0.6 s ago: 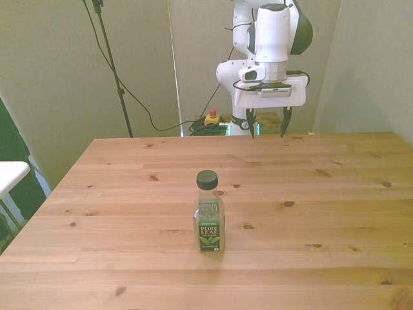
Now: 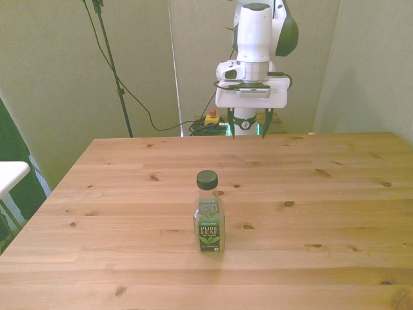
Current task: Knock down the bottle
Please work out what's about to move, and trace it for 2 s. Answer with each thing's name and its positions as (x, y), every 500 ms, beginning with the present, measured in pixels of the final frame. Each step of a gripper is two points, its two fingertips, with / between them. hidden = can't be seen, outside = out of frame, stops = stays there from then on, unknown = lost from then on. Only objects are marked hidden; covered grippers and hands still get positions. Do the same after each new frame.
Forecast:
white robot gripper with dark fingers: (234, 138)/(263, 138) (201, 145)/(233, 147) (196, 156)/(226, 160) (196, 166)/(214, 169) (193, 178)/(201, 178)

